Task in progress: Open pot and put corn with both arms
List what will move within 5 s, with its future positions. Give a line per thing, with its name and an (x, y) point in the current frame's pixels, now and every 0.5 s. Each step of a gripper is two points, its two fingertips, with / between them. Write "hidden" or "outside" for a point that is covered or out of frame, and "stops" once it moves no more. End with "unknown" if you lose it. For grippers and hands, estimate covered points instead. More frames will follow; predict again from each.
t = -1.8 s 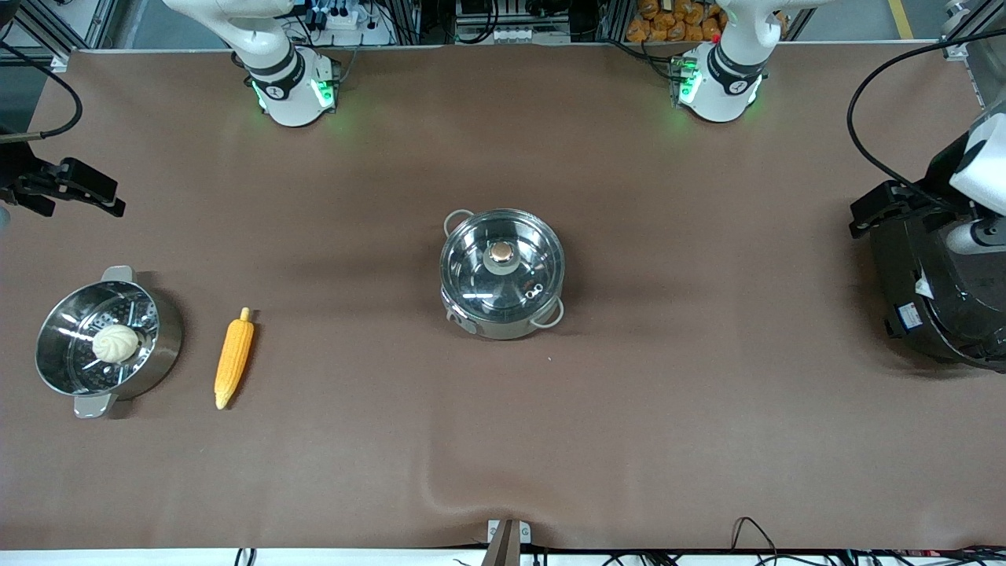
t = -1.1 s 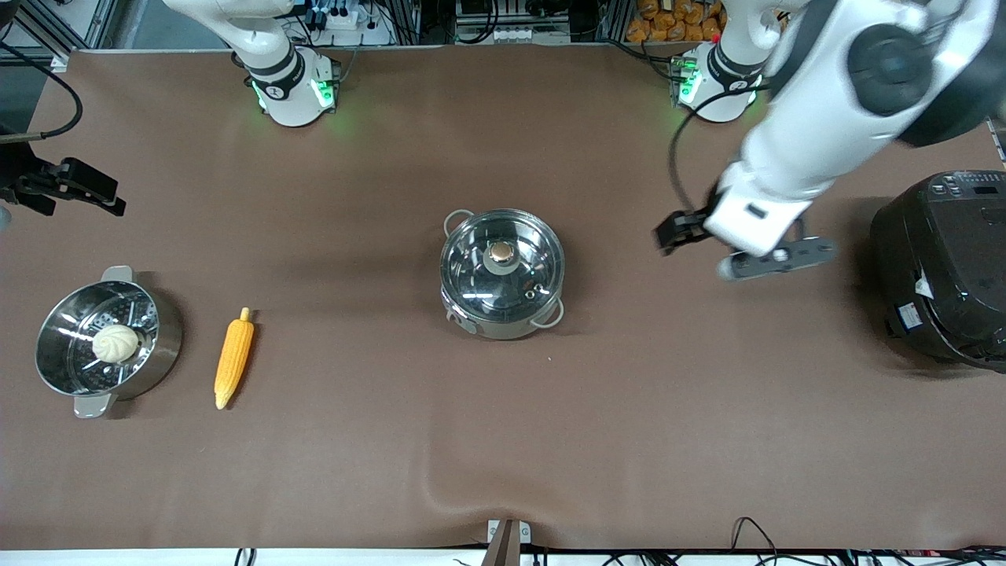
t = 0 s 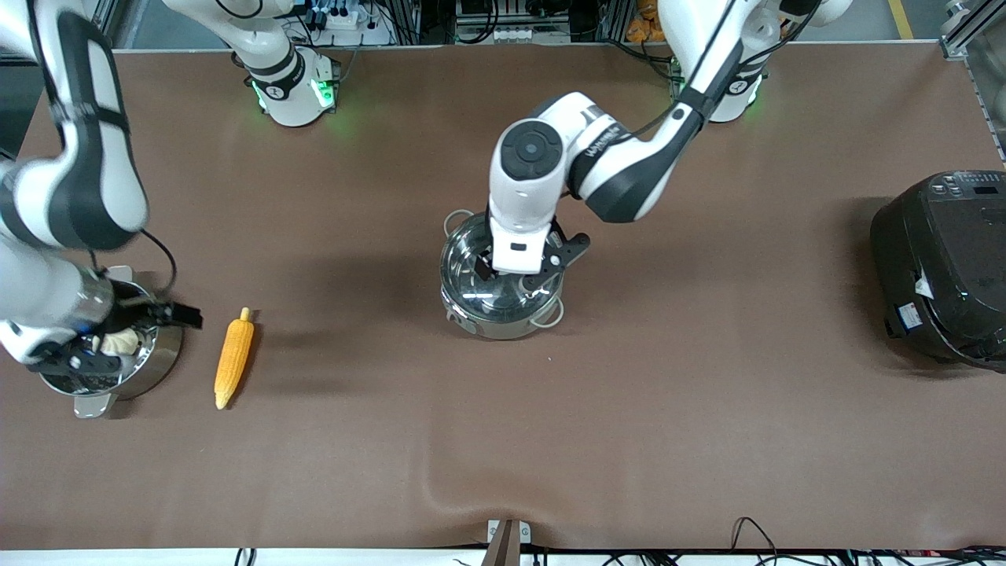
yellow corn cob: (234, 358) (234, 358) (234, 358) (234, 358) (234, 359) (217, 355) (205, 344) (273, 326) (341, 308) (461, 250) (503, 246)
glass pot lid with knob: (501, 264) (501, 264) (501, 264) (502, 263) (503, 263) (533, 259) (589, 258) (659, 274) (730, 290) (762, 298) (765, 300)
robot's left gripper: (494, 272)/(531, 243) (496, 266)/(532, 238) (493, 264)/(528, 236) (493, 262)/(517, 244) (494, 261)/(514, 247) (500, 264)/(520, 250) (600, 248)/(626, 233) (776, 254)/(805, 244) (751, 296)/(773, 286) (763, 301)/(784, 295) (766, 299)/(788, 294)
robot's right gripper: (148, 325)/(199, 326) (174, 361)/(217, 365) (191, 359)/(232, 363) (204, 353)/(244, 356) (225, 351)/(248, 352) (217, 355)/(233, 354) (191, 338)/(208, 335) (222, 337)/(240, 329) (315, 313)/(331, 300) (454, 256)/(462, 241) (493, 257)/(499, 243)

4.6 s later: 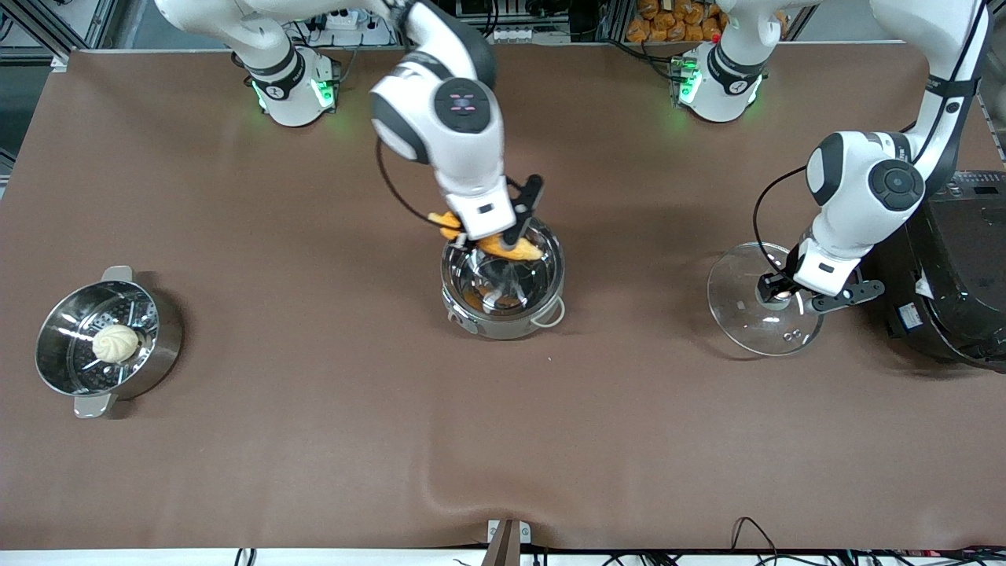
yellow corn cob: (486, 237) (506, 248) (500, 257) (498, 262) stops
robot's left gripper: (766, 300)/(787, 293) (767, 301)/(788, 295) (763, 305)/(786, 298) (775, 318)/(819, 308) (810, 294)/(866, 281) (832, 283)/(890, 268) (836, 274)/(898, 258) (828, 266)/(888, 251) (826, 254)/(887, 239) (845, 238)/(908, 222) (844, 214)/(904, 199)
robot's right gripper: (472, 249)/(479, 234) (495, 257)/(500, 244) (488, 265)/(494, 252) (486, 270)/(492, 257) (485, 277)/(499, 252) (458, 285)/(487, 250) (312, 316)/(362, 286) (103, 283)/(170, 271) (54, 209)/(130, 206) (45, 203)/(119, 204) (65, 208)/(131, 212)

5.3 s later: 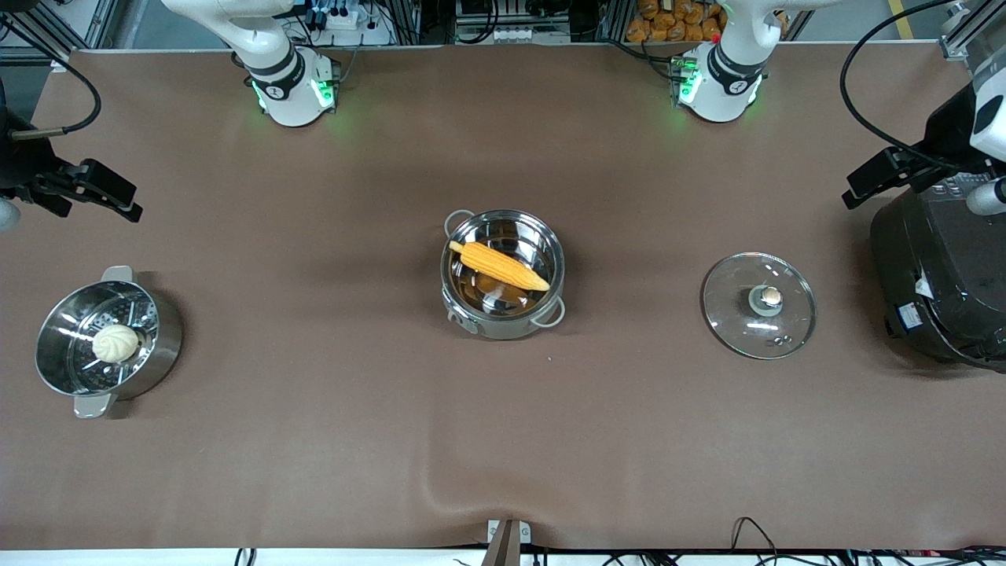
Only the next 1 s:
robot's left gripper: (848, 204)/(908, 189) (854, 196)/(916, 181) (870, 195)/(937, 184)

